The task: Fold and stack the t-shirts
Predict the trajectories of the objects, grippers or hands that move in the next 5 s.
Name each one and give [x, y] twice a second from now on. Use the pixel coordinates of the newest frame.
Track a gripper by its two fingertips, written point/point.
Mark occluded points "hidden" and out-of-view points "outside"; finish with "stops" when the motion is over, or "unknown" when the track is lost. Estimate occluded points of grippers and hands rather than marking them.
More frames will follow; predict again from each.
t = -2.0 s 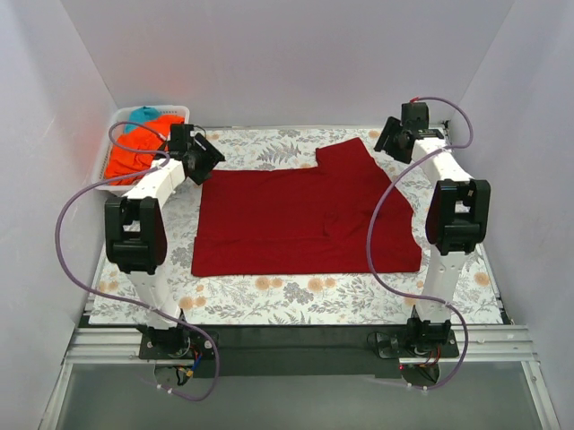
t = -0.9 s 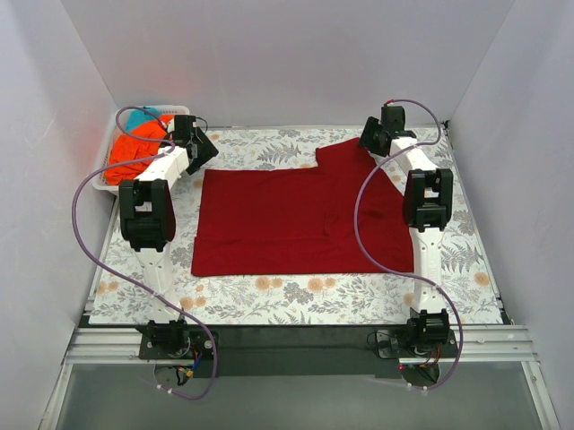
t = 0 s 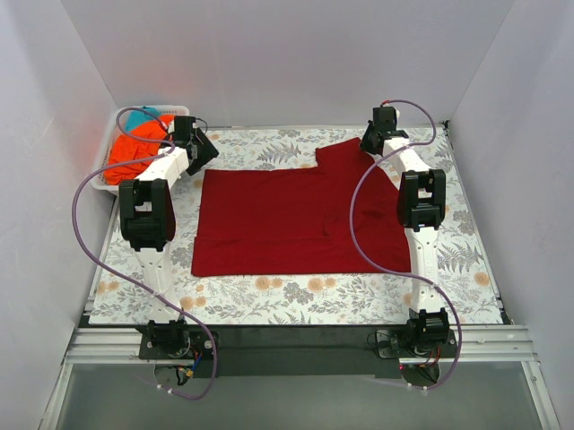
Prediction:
robot's left gripper: [199, 169]/[213, 157] [198, 162]/[212, 152] [201, 167]/[212, 159] [200, 168]/[209, 162] [203, 171]/[210, 167] [203, 170]/[204, 170] [201, 175]/[202, 174] [196, 176]/[198, 176] [195, 168]/[196, 167] [190, 163]/[191, 162] [186, 167]/[188, 166]
robot's right gripper: [363, 150]/[363, 150] [364, 151]/[364, 151] [364, 152]/[364, 152] [363, 152]/[363, 152] [364, 152]/[364, 152] [364, 152]/[364, 152] [365, 155]/[365, 155] [369, 145]/[369, 145] [369, 147]/[369, 147] [379, 146]/[379, 146] [383, 154]/[383, 154]

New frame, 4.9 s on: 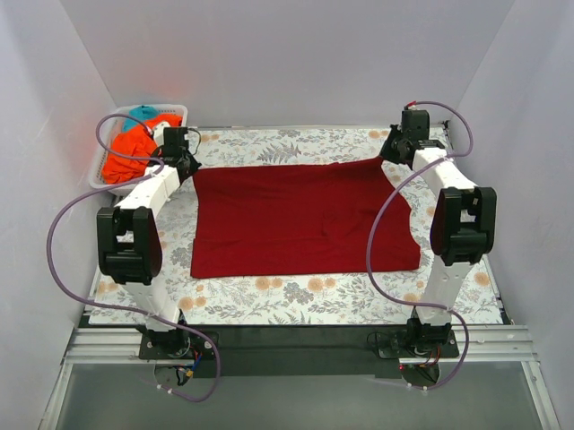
dark red t-shirt: [306, 219] [306, 220] [306, 225] [305, 233] stops
robot's left gripper: [187, 169]/[189, 168] [185, 171]/[186, 170] [184, 182]/[185, 181] [184, 196]/[186, 195] [186, 212]/[188, 211] [189, 227]/[190, 226] [189, 228]/[190, 228] [189, 229]/[190, 228] [189, 232]/[190, 232] [194, 222]/[208, 215] [293, 183]/[306, 182]
robot's right gripper: [382, 155]/[382, 155] [389, 151]/[389, 151] [393, 168]/[393, 168] [393, 185]/[393, 185] [393, 202]/[393, 202] [392, 214]/[392, 214] [391, 212]/[391, 212] [387, 228]/[387, 228] [386, 228]/[386, 228] [381, 229]/[395, 235] [396, 213]/[408, 218]

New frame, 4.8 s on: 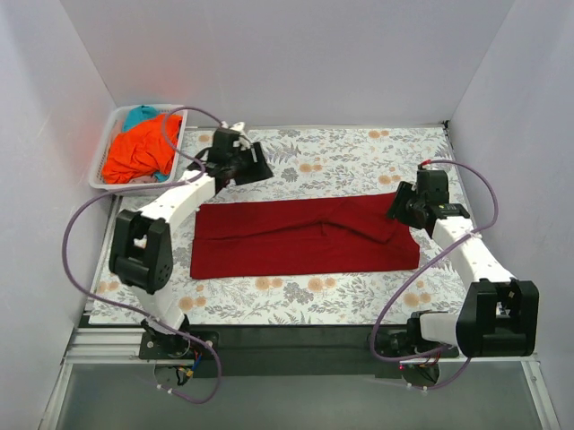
robot's left gripper: [256, 178]/[271, 174] [321, 190]/[332, 189] [338, 196]/[347, 196] [348, 202]/[350, 202] [341, 211]/[342, 211] [335, 219]/[337, 219] [332, 243]/[333, 243] [327, 243]/[330, 244] [321, 242]/[327, 244] stops
robot's right gripper: [388, 213]/[403, 218] [395, 208]/[403, 212] [395, 202]/[401, 206] [396, 201]/[402, 205] [397, 200]/[402, 203] [397, 203]/[401, 206] [395, 208]/[399, 210] [390, 220]/[394, 222] [383, 226]/[390, 230] [380, 239]/[386, 242] [380, 237]/[385, 239]

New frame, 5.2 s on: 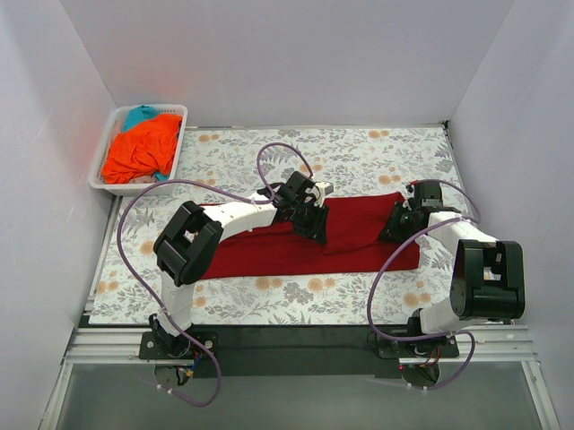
robot's left gripper: [320, 241]/[327, 243] [320, 241]/[326, 243] [320, 240]/[326, 242] [310, 256]/[319, 257] [321, 251]/[330, 251] [323, 249]/[331, 249] [327, 250]/[328, 250] [319, 245]/[321, 245] [317, 243]/[318, 243] [299, 232]/[310, 232] [256, 220]/[264, 219]
robot's right gripper: [380, 236]/[384, 238] [381, 232]/[382, 232] [385, 225]/[385, 225] [384, 243]/[384, 243] [383, 253]/[383, 253] [381, 254]/[381, 254] [380, 254]/[380, 254] [377, 260]/[377, 260] [370, 265]/[370, 265] [373, 234]/[381, 237] [373, 246]/[375, 246]

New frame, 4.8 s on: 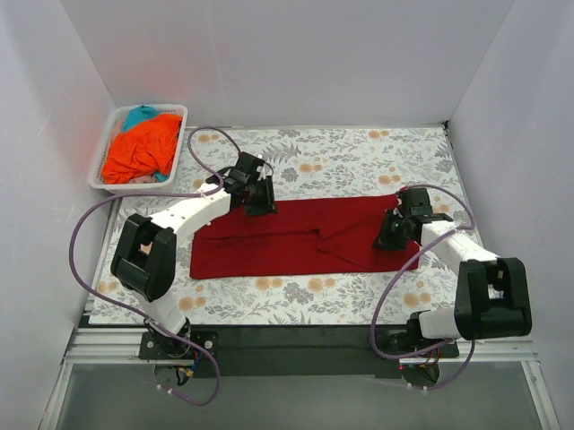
dark red t-shirt: [305, 236] [292, 222] [281, 211] [281, 211] [282, 211] [319, 231] [322, 235] [319, 230] [313, 222] [309, 217] [306, 216]
robot's left gripper: [268, 214]/[278, 212] [237, 229]/[245, 227] [233, 234]/[241, 232] [241, 229]/[248, 229] [250, 253]/[255, 254] [323, 278]/[328, 281] [313, 247]/[319, 248] [281, 224]/[288, 223] [262, 219]/[269, 217] [280, 219]/[287, 216] [271, 218]/[277, 215]
robot's right gripper: [374, 245]/[375, 245] [367, 220]/[367, 220] [347, 177]/[350, 178] [354, 163]/[360, 165] [357, 182]/[363, 183] [370, 183]/[377, 185] [362, 182]/[365, 184] [332, 183]/[334, 183] [308, 167]/[313, 169] [333, 153]/[340, 155] [332, 208]/[337, 210]

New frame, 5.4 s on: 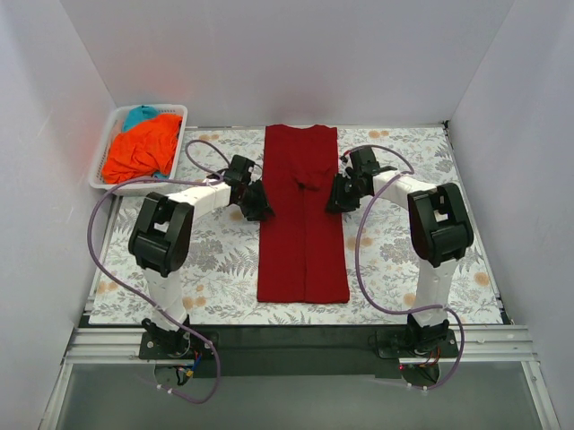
dark red t-shirt: [302, 216] [302, 216] [302, 216] [302, 216] [302, 216] [302, 216] [302, 216] [302, 206] [302, 193] [303, 184] [303, 181]
robot's left gripper: [266, 218]/[274, 214] [246, 240]/[259, 234] [244, 309]/[258, 305] [248, 307]/[261, 304] [251, 301]/[264, 298] [253, 300]/[265, 298] [259, 298]/[261, 297] [268, 279]/[270, 279] [268, 230]/[270, 230] [269, 194]/[270, 194] [263, 187]/[269, 184]
robot's right gripper: [325, 209]/[332, 211] [340, 218]/[354, 220] [350, 293]/[363, 295] [345, 300]/[357, 302] [341, 297]/[351, 298] [344, 298]/[348, 298] [346, 297]/[346, 297] [341, 276]/[341, 276] [340, 229]/[340, 229] [341, 196]/[341, 196] [334, 179]/[340, 180]

